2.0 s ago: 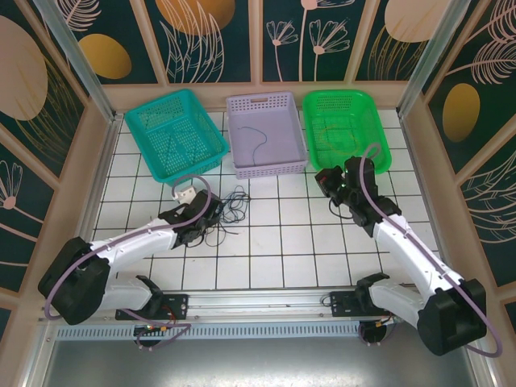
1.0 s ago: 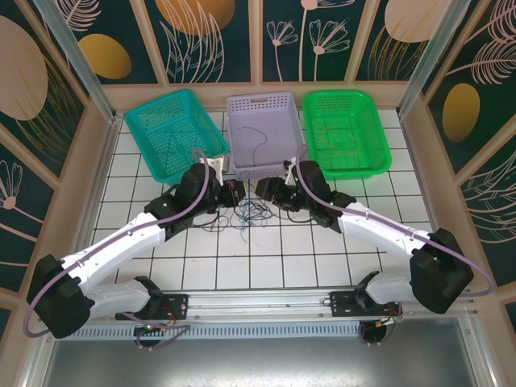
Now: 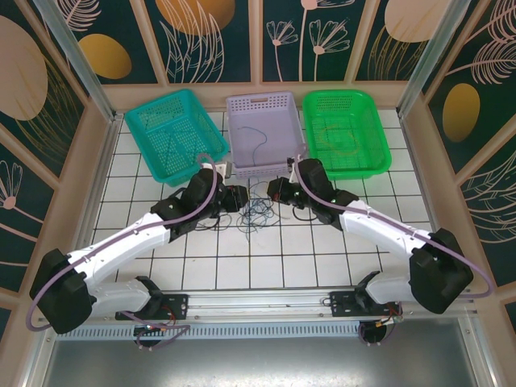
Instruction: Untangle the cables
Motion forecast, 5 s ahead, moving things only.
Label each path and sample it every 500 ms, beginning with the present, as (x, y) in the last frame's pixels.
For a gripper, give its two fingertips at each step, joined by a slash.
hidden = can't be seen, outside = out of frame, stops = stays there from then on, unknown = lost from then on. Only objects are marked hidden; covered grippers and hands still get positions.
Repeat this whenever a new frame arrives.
black cable: (259, 203) (263, 198) (274, 181) (289, 157) (285, 152) (285, 155) (282, 155) (287, 135) (293, 128) (296, 142) (286, 148)
blue cable: (257, 214) (261, 212) (271, 205) (285, 196) (287, 191) (288, 192) (287, 192) (285, 196) (283, 199) stops
blue cable: (255, 216) (259, 215) (268, 209) (281, 200) (285, 194) (285, 195) (285, 195) (282, 199) (280, 203) (277, 206) (277, 206)
black cable: (255, 214) (260, 213) (265, 210) (270, 205) (279, 199) (279, 200) (279, 200) (277, 203) (274, 206) stops
robot's left gripper: (239, 193)/(246, 192) (237, 201)/(252, 199) (236, 200)/(247, 195) (246, 193)/(257, 189) (268, 195)/(280, 190) (272, 189)/(297, 196) (276, 166)/(302, 173) (271, 187)/(285, 191) (256, 200)/(275, 203) (254, 186)/(271, 185) (280, 192)/(297, 194)
robot's right gripper: (268, 188)/(268, 188) (273, 184)/(273, 184) (287, 152)/(288, 152) (300, 122)/(300, 122) (301, 116)/(301, 116) (296, 131)/(296, 132) (292, 138)/(292, 138) (304, 106)/(305, 107) (316, 75)/(316, 75) (311, 103)/(311, 103) (300, 124)/(300, 124)

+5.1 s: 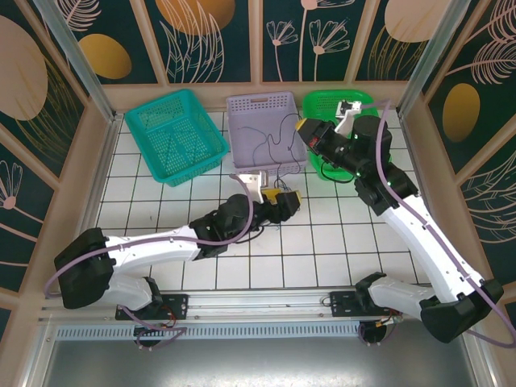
black cable: (284, 149) (278, 152) (279, 153) (264, 129) (200, 109) (188, 123) (176, 137) stops
robot's left gripper: (281, 190)/(298, 192) (272, 187)/(289, 187) (277, 185)/(277, 185) (235, 147)/(235, 147) (156, 110)/(157, 109) (121, 84)/(122, 83) (142, 101)/(142, 101) (146, 110)/(164, 102) (145, 116)/(162, 106) (240, 212)/(254, 208) (263, 197)/(278, 193)
robot's right gripper: (298, 125)/(298, 125) (291, 129)/(291, 129) (291, 131)/(291, 131) (288, 126)/(288, 126) (227, 110)/(227, 110) (191, 87)/(191, 87) (203, 120)/(213, 127) (240, 116)/(250, 122) (269, 155)/(279, 160) (291, 199)/(300, 207) (288, 190)/(295, 195)

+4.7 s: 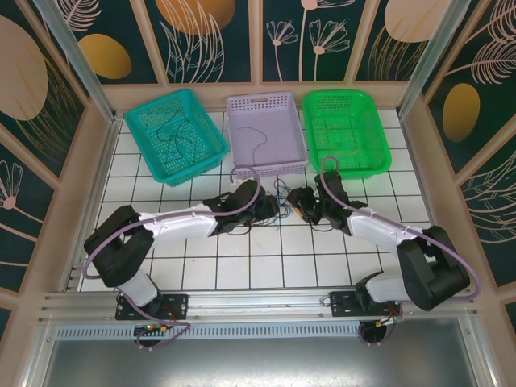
blue cable: (281, 202) (281, 202) (279, 205) (279, 204) (278, 203) (278, 202) (338, 173) (335, 143) (292, 160) (277, 168) (272, 171)
blue cable: (277, 206) (275, 206) (272, 208) (257, 207) (242, 207) (227, 206) (221, 210) stops
black cable: (272, 208) (271, 208) (267, 210) (252, 210) (237, 211) (223, 211) (217, 216) stops
robot's left gripper: (257, 209)/(274, 205) (260, 204)/(271, 202) (260, 207)/(264, 206) (262, 206)/(262, 206) (239, 210)/(239, 210) (206, 211)/(206, 211) (201, 216)/(201, 216) (203, 203)/(219, 197) (226, 156)/(239, 147) (260, 151)/(264, 147) (270, 164)/(276, 158)
robot's right gripper: (288, 199)/(295, 207) (288, 195)/(296, 198) (284, 207)/(290, 208) (279, 203)/(283, 203) (304, 185)/(305, 185) (333, 183)/(333, 183) (360, 156)/(360, 156) (354, 123)/(354, 124) (311, 126)/(311, 126) (294, 138)/(294, 138) (289, 142)/(289, 142)

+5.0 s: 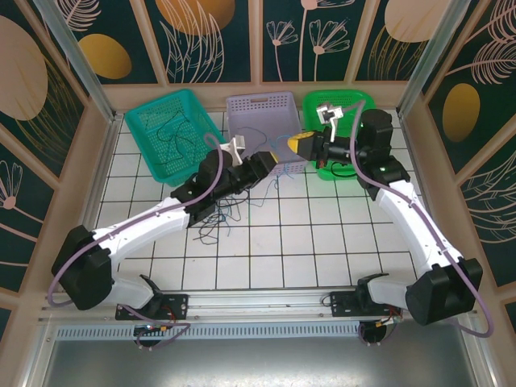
blue cable: (272, 171) (271, 172) (273, 168) (281, 156) (277, 150) (273, 144) (270, 139) stops
robot's left gripper: (270, 164)/(276, 158) (278, 166)/(282, 164) (247, 139)/(248, 139) (228, 88)/(228, 88) (228, 62)/(228, 62) (228, 104)/(249, 104) (216, 131)/(238, 126) (190, 217)/(205, 207) (190, 228)/(202, 218) (193, 227)/(204, 217) (200, 223)/(203, 220)
robot's right gripper: (289, 142)/(289, 142) (287, 142)/(287, 142) (290, 146)/(290, 146) (295, 126)/(295, 126) (294, 70)/(294, 70) (284, 107)/(289, 109) (291, 112)/(300, 115) (262, 208)/(269, 213) (240, 225)/(243, 235) (229, 210)/(230, 221) (234, 203)/(235, 212)

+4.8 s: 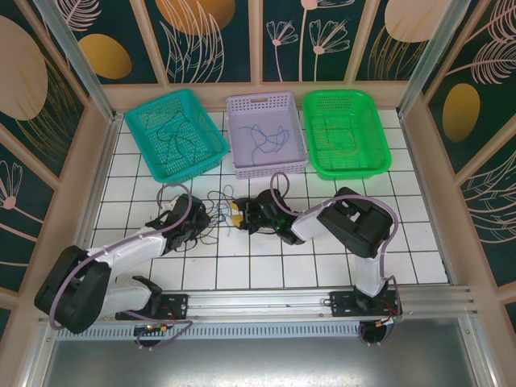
blue cable: (222, 210) (222, 210) (223, 210) (223, 210) (227, 209) (241, 200) (261, 189) (277, 166) (293, 140) (284, 150) (272, 165)
robot's left gripper: (197, 224)/(204, 218) (203, 219)/(203, 219) (206, 215)/(207, 215) (207, 213)/(207, 213) (208, 214)/(208, 214) (203, 212)/(203, 212) (201, 213)/(201, 213) (202, 212)/(202, 212) (200, 191)/(213, 182) (218, 167)/(226, 160) (245, 159)/(250, 155)
robot's right gripper: (232, 205)/(233, 215) (235, 199)/(243, 208) (226, 201)/(233, 202) (226, 204)/(234, 205) (231, 205)/(231, 205) (264, 177)/(264, 177) (304, 154)/(304, 154) (335, 127)/(335, 127) (319, 127)/(319, 127) (303, 137)/(303, 136) (285, 153)/(285, 153)

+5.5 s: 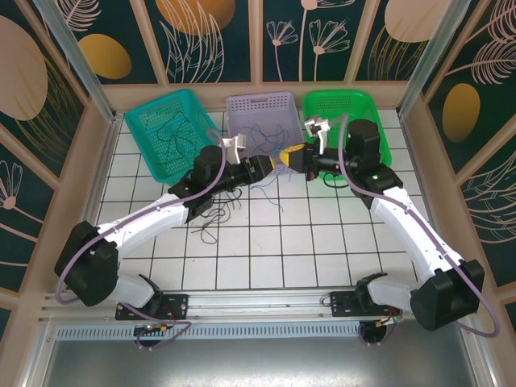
blue cable: (268, 177) (277, 168) (283, 148) (290, 143) (297, 139) (305, 135) (303, 131) (301, 127) (298, 132) (296, 150) (293, 160)
robot's left gripper: (267, 164)/(274, 162) (257, 174)/(268, 169) (248, 187)/(260, 185) (269, 178)/(286, 181) (278, 169)/(292, 171) (301, 189)/(301, 190) (325, 202)/(326, 202) (311, 209)/(327, 213) (271, 179)/(281, 176) (275, 159)/(282, 152) (278, 150)/(286, 144)
robot's right gripper: (281, 155)/(281, 155) (290, 146)/(290, 146) (301, 124)/(301, 124) (304, 119)/(304, 119) (303, 126)/(303, 126) (319, 104)/(319, 104) (306, 105)/(306, 105) (319, 94)/(319, 94) (319, 101)/(319, 101) (307, 118)/(307, 118) (299, 127)/(299, 127)

